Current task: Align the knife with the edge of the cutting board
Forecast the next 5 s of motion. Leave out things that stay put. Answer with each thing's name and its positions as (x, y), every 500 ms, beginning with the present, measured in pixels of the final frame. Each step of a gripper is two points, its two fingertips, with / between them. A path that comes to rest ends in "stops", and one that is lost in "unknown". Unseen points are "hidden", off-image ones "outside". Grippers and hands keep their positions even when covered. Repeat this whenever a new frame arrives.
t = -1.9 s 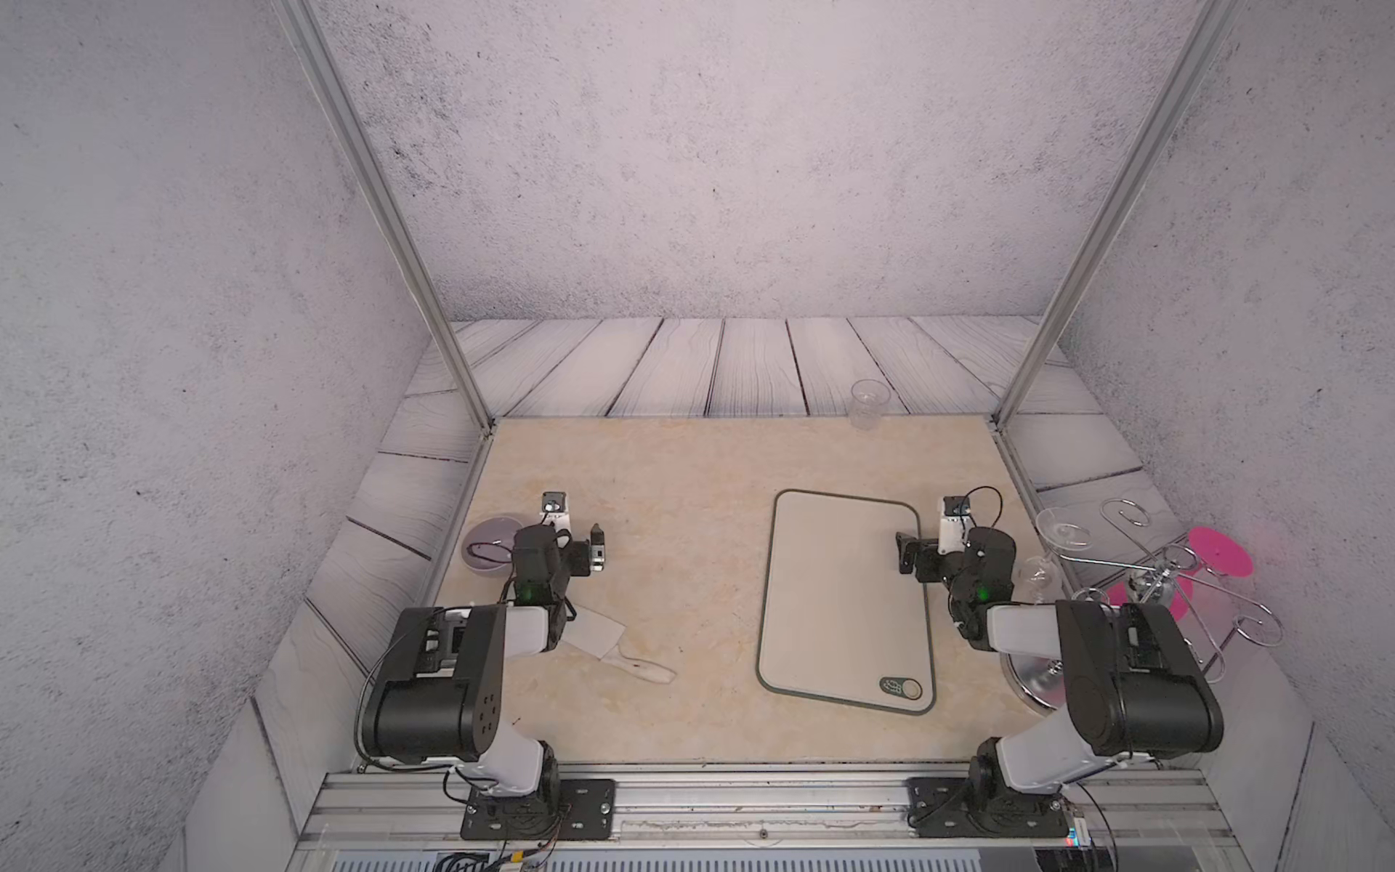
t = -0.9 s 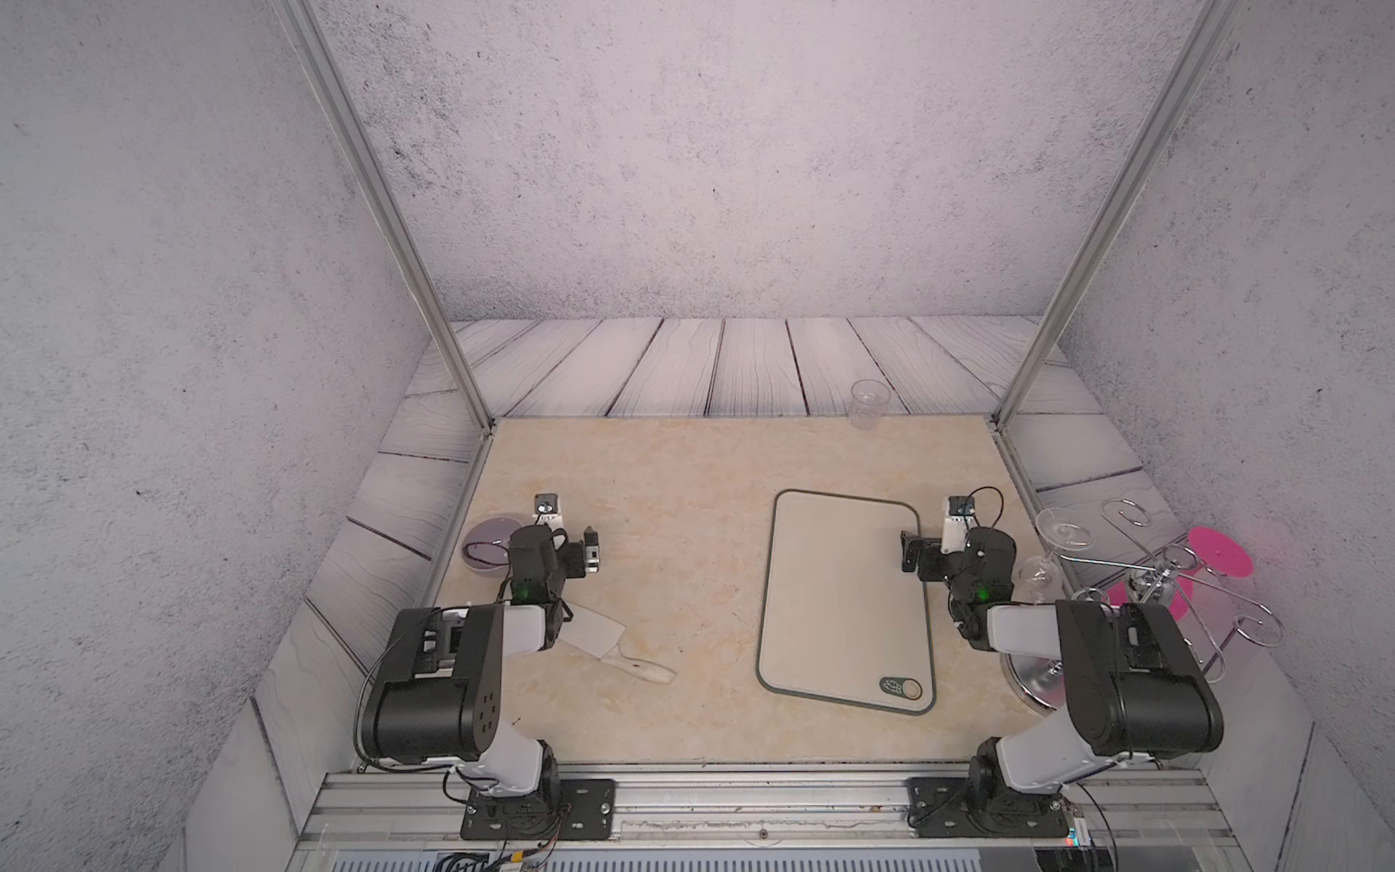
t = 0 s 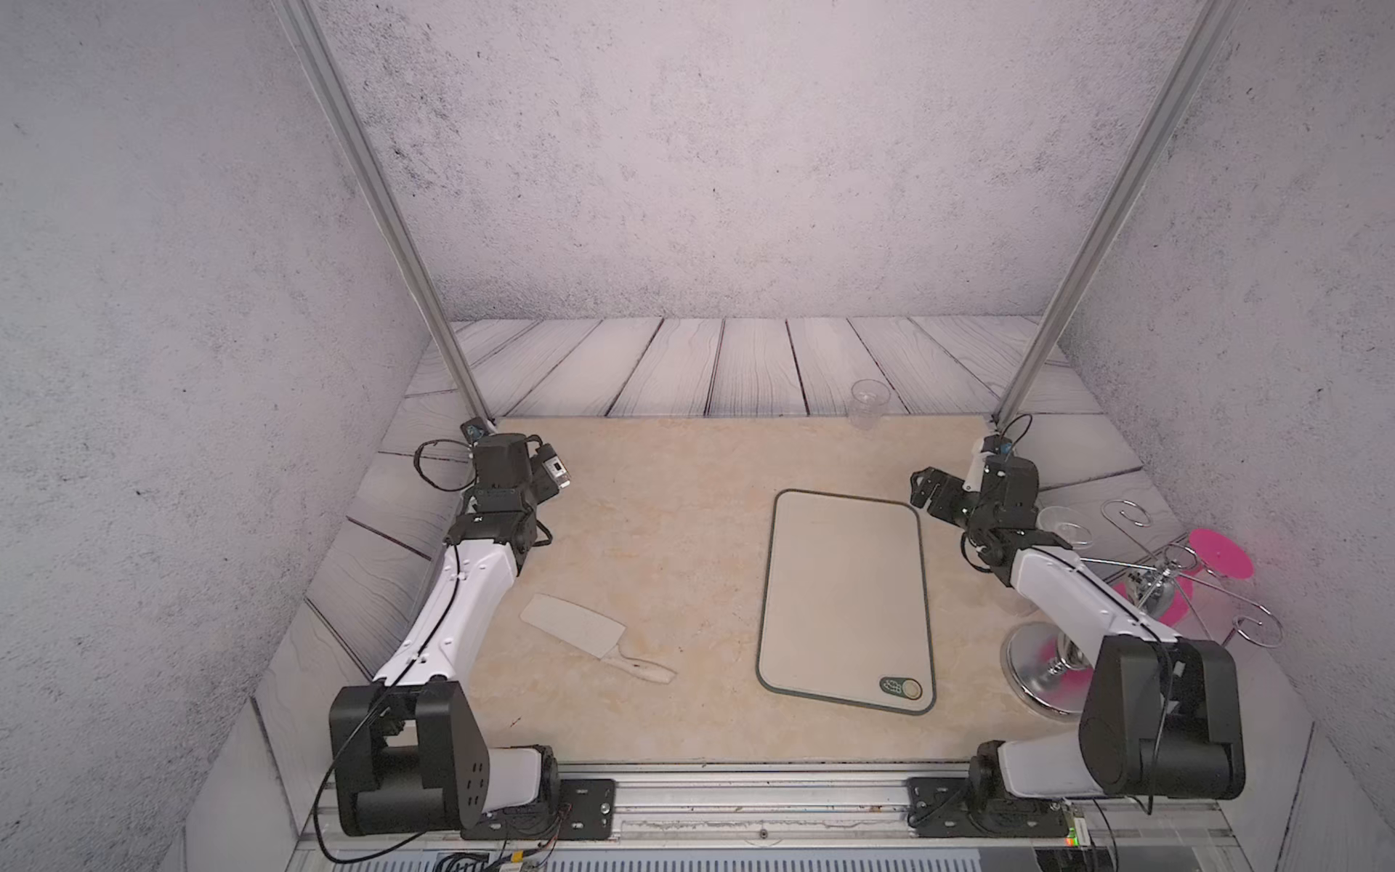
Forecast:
beige cutting board with dark rim: (846, 597) (846, 597) (846, 597) (837, 593) (795, 569) (754, 546) (737, 536) (737, 536) (737, 536) (743, 541) (743, 554)
robot's left gripper: (492, 486)/(545, 457) (533, 506)/(583, 476) (569, 534)/(623, 511) (578, 548)/(632, 528) (578, 555)/(633, 535) (562, 566)/(620, 546) (556, 584)/(614, 563) (601, 591)/(652, 570) (635, 578)/(681, 557) (640, 570)/(685, 550) (633, 559)/(679, 541)
robot's right gripper: (915, 477)/(963, 497) (906, 504)/(952, 531) (888, 591)/(941, 618) (882, 647)/(936, 675) (819, 660)/(873, 668) (717, 648)/(767, 636) (695, 582)/(743, 570) (780, 469)/(825, 478) (789, 466)/(828, 479) (790, 481)/(827, 496) (800, 523)/(841, 539)

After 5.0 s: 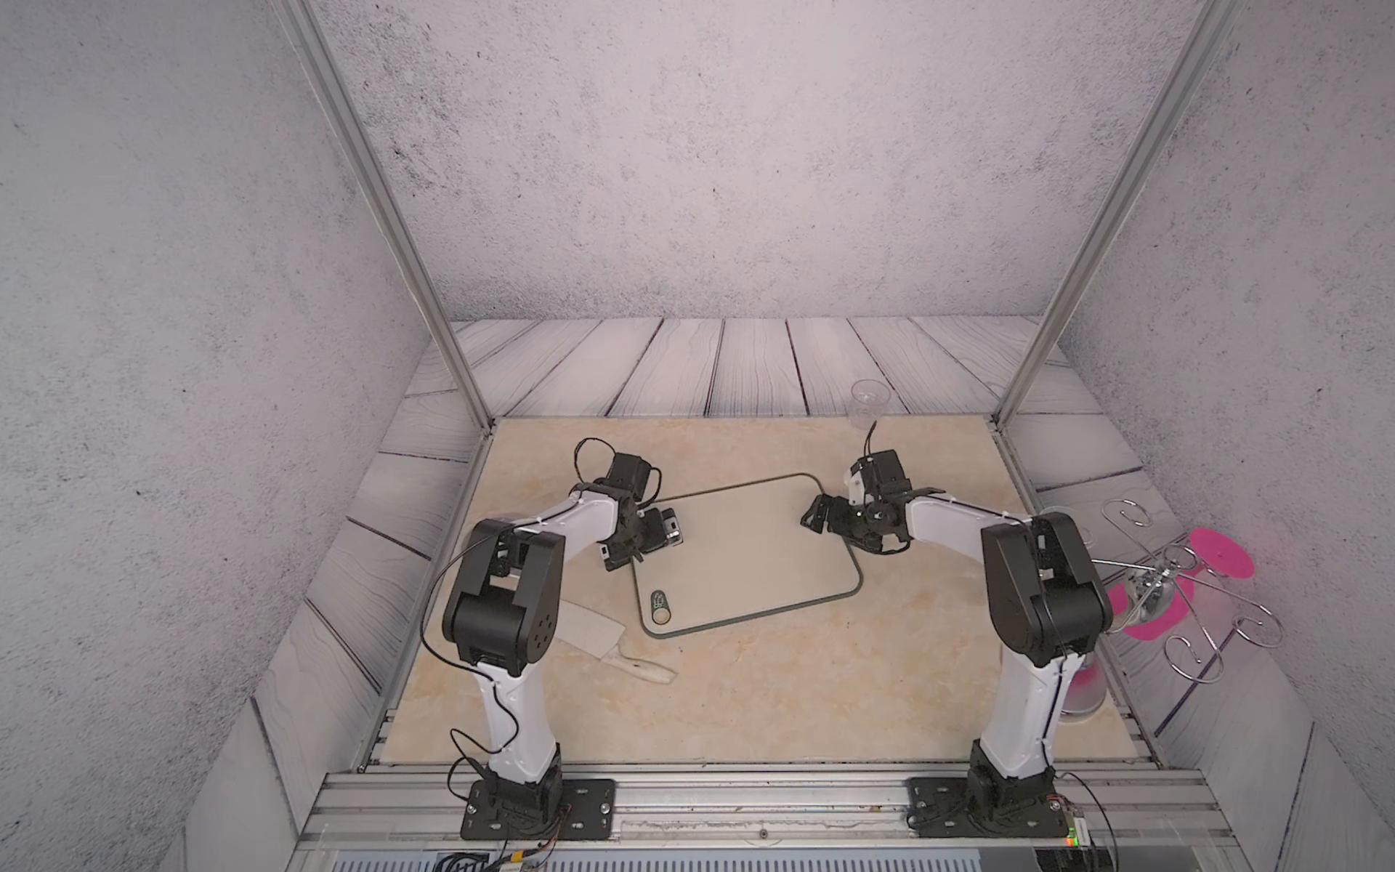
cream cleaver knife: (591, 637) (591, 637) (591, 637) (591, 637) (591, 637) (591, 637) (591, 637) (589, 637) (587, 636) (588, 623) (629, 596)
robot's left gripper: (633, 559)/(679, 541) (632, 549)/(677, 532) (631, 548)/(676, 531) (587, 550)/(639, 530) (566, 617)/(618, 588) (583, 659)/(615, 635) (596, 671)/(625, 651) (596, 671)/(617, 656) (601, 665)/(614, 657) (588, 664)/(601, 656) (619, 637)/(633, 631)
robot's right gripper: (800, 523)/(841, 539) (799, 551)/(843, 567) (800, 562)/(847, 576) (828, 524)/(881, 535) (850, 530)/(905, 543) (841, 555)/(892, 565) (832, 561)/(882, 571) (830, 562)/(880, 572) (828, 564)/(877, 574) (827, 566)/(876, 576) (833, 575)/(883, 587)

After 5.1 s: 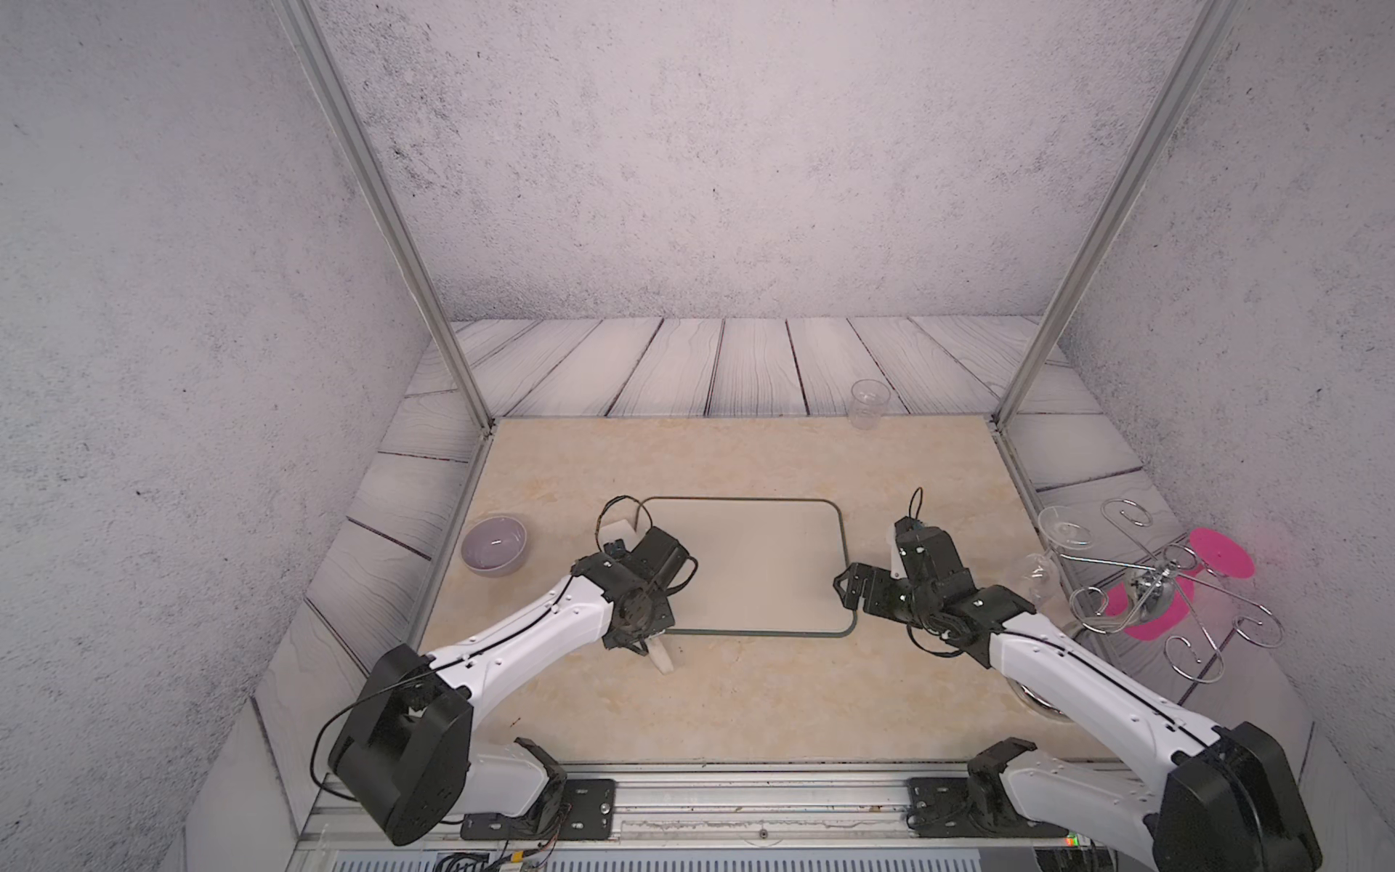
cream cleaver knife: (639, 591) (737, 578) (800, 586) (815, 589) (820, 569) stops
robot's left gripper: (635, 627)/(649, 622) (725, 609)/(739, 609) (784, 614)/(798, 617) (803, 611)/(816, 614) (805, 593)/(818, 594) (806, 592)/(819, 594) (807, 592)/(820, 594) (808, 592)/(821, 594) (807, 593)/(824, 595) (802, 586)/(828, 589) (755, 531)/(813, 532)
robot's right gripper: (838, 582)/(889, 595) (875, 609)/(927, 630) (898, 625)/(955, 649) (904, 630)/(962, 654) (905, 631)/(963, 656) (905, 631)/(963, 656) (904, 629)/(962, 654) (903, 628)/(960, 653) (903, 628)/(960, 653) (903, 628)/(960, 653) (899, 614)/(957, 637)

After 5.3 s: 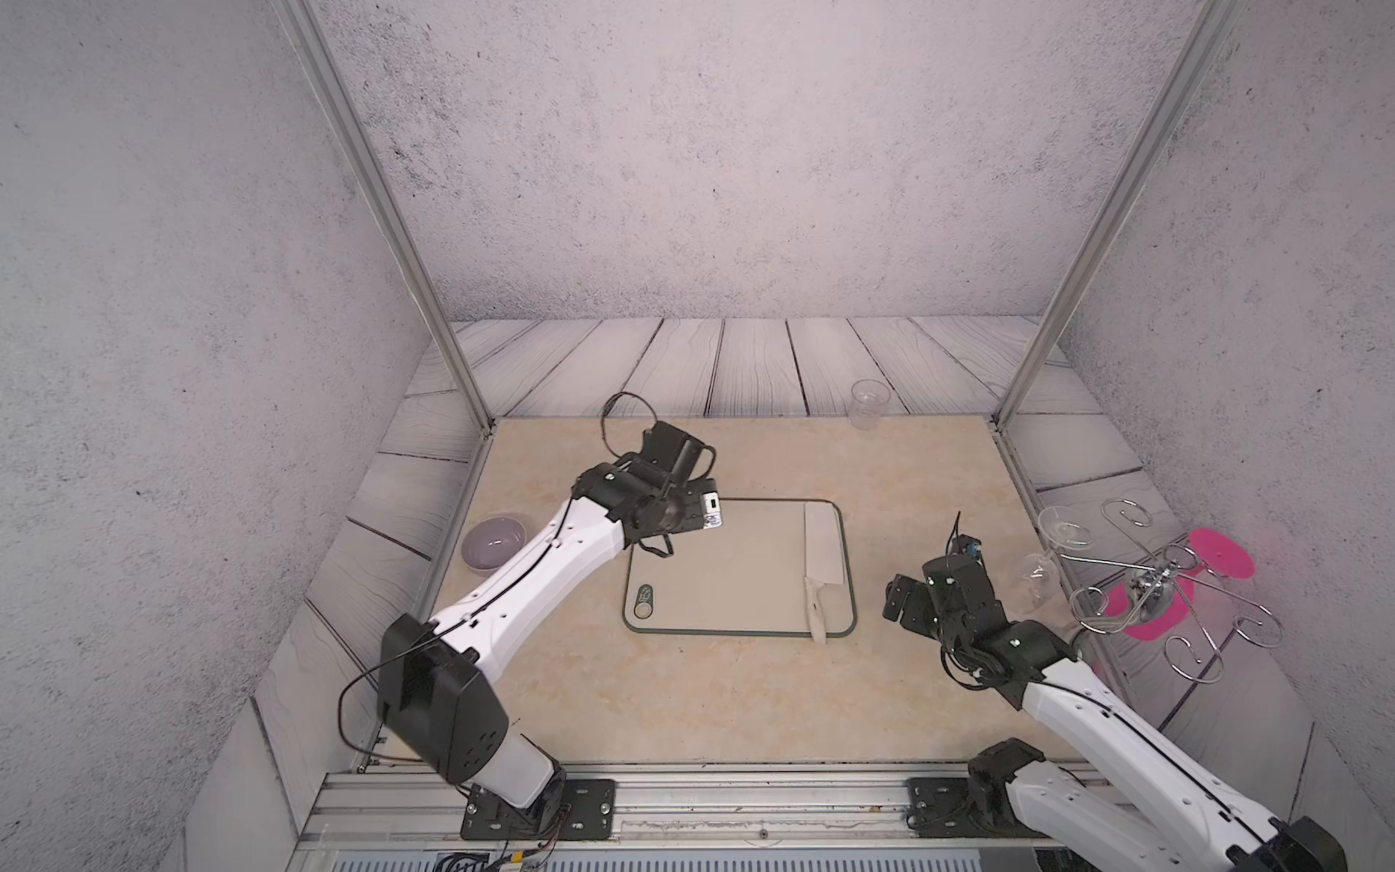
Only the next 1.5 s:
robot's left gripper: (651, 518)/(709, 507) (525, 569)/(582, 546) (503, 551)/(557, 532) (514, 546)/(569, 536)
robot's right gripper: (892, 587)/(950, 608) (874, 541)/(933, 542) (917, 531)/(976, 535) (917, 535)/(974, 540)

